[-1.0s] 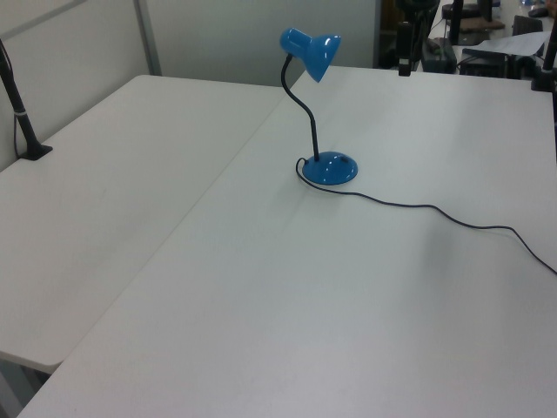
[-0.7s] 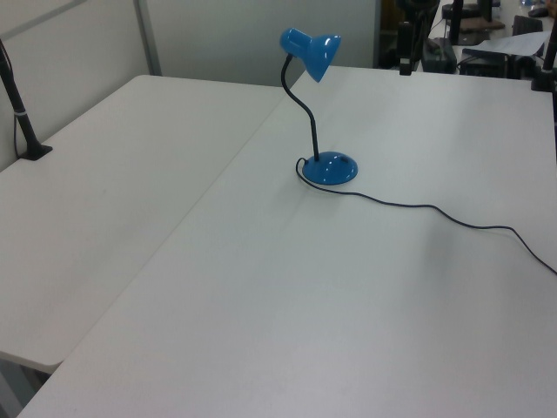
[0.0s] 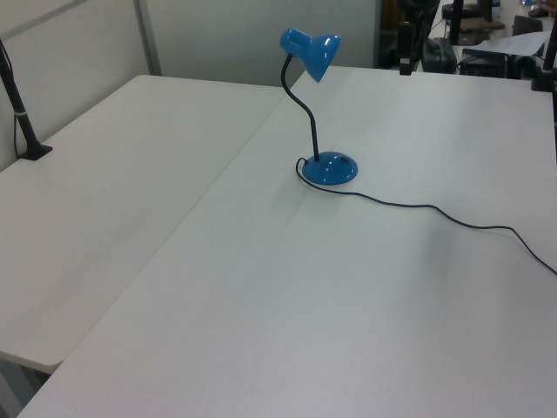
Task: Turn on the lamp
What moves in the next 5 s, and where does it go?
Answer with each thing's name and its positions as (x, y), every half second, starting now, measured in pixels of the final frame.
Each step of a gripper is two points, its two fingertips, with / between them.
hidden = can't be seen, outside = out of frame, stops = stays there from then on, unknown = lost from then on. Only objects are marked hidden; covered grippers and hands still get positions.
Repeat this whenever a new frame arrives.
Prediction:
gripper: (417, 57)/(406, 74) (415, 63)/(408, 75) (411, 72)/(411, 72) (411, 72)/(411, 72) (404, 103)/(404, 103) (385, 126)/(385, 126) (365, 131)/(365, 131) (354, 138)/(354, 138) (348, 148)/(347, 148) (342, 155)/(342, 155) (340, 156)/(340, 156)

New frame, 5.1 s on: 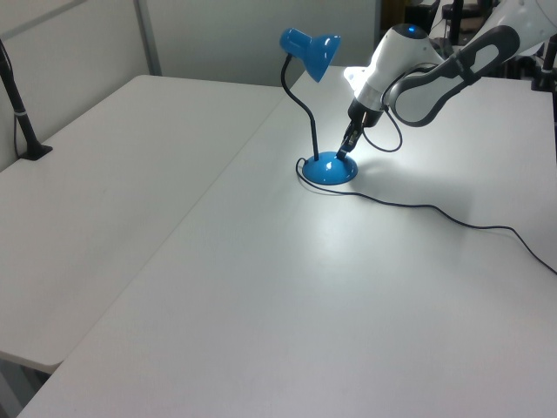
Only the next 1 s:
gripper: (340, 156)/(340, 156) (361, 147)/(361, 147) (392, 119)/(392, 119)

